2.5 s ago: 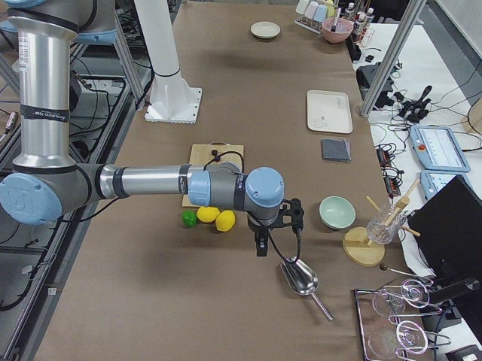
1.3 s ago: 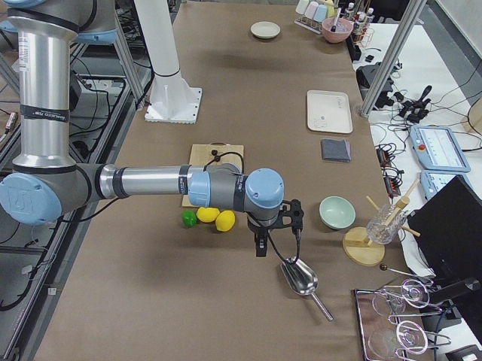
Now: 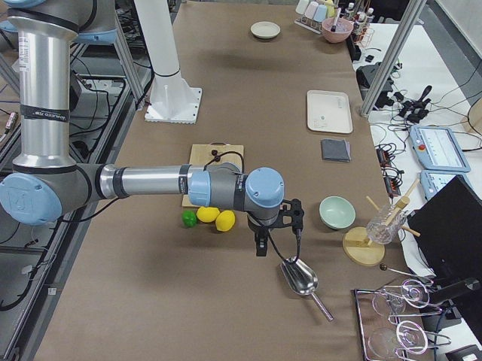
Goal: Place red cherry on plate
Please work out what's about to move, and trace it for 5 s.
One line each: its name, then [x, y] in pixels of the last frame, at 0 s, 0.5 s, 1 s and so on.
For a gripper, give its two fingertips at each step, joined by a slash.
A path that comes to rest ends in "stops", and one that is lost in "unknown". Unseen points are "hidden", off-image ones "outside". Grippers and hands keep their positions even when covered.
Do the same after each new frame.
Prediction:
robot's left gripper: outside outside outside outside outside outside [273, 1]/[271, 7] [268, 12]/[267, 17] [264, 20]/[262, 25] [262, 22]/[261, 26] [261, 24]/[260, 27]

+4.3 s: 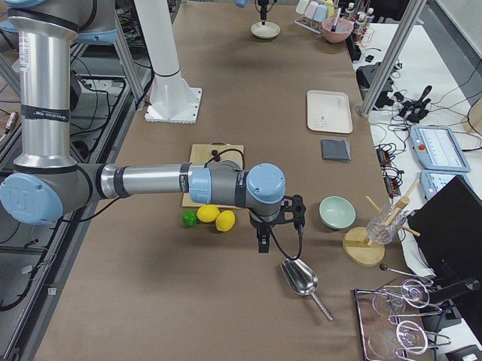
round cream plate: [265, 30] [265, 30] [263, 31] [265, 30] [270, 31] [271, 51] [271, 70] [271, 89] [259, 101] hidden hidden
robot's left gripper: [263, 21]/[261, 26] [262, 22]/[260, 27] [261, 25]/[261, 26] [263, 25]/[263, 25] [271, 22]/[271, 22] [276, 26]/[276, 26] [277, 54]/[277, 54] [266, 80]/[266, 80] [254, 92]/[254, 92] [252, 92]/[253, 94] [260, 82]/[264, 87]
robot's right gripper: [262, 218]/[263, 246] [263, 218]/[264, 246] [263, 217]/[264, 245] [263, 217]/[264, 245] [262, 216]/[264, 244] [263, 215]/[265, 243] [264, 213]/[266, 241] [266, 212]/[268, 239] [270, 196]/[272, 222] [272, 152]/[275, 175] [257, 124]/[261, 145]

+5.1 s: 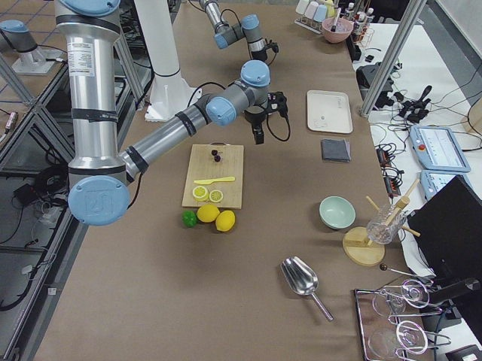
dark red cherry pair: [216, 156] [216, 156] [216, 156] [216, 156] [216, 156] [216, 156] [216, 155] [220, 147] [235, 126] [252, 105] [255, 104]
robot's left gripper: [265, 79]/[268, 84] [272, 74]/[274, 79] [276, 71]/[278, 76] [277, 69]/[280, 75] [277, 70]/[279, 75] [276, 70]/[279, 76] [276, 70]/[278, 76] [276, 70]/[278, 76] [276, 69]/[279, 75] [277, 69]/[280, 74] [278, 60]/[279, 67]
robot's right gripper: [252, 124]/[258, 144] [236, 132]/[246, 148] [221, 132]/[229, 145] [214, 134]/[220, 148] [214, 142]/[218, 154] [214, 145]/[217, 156] [215, 150]/[216, 154] [219, 143]/[220, 147] [236, 119]/[236, 123] [253, 99]/[253, 102] [259, 98]/[259, 101]

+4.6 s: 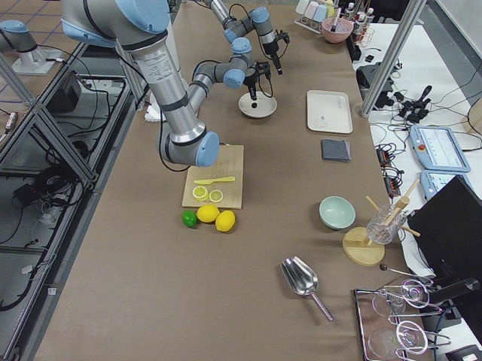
robot's left gripper: [277, 68]/[280, 74] [279, 57]/[279, 64] [283, 38]/[282, 45] [284, 32]/[284, 39] [283, 18]/[280, 26] [279, 1]/[276, 9] outside outside stops
robot's right gripper: [255, 97]/[255, 101] [259, 99]/[259, 102] [258, 102]/[258, 105] [258, 94]/[258, 101] [266, 86]/[266, 99] [270, 107]/[273, 120] [273, 162]/[279, 180] [263, 213]/[268, 238] [248, 242]/[253, 270] stops

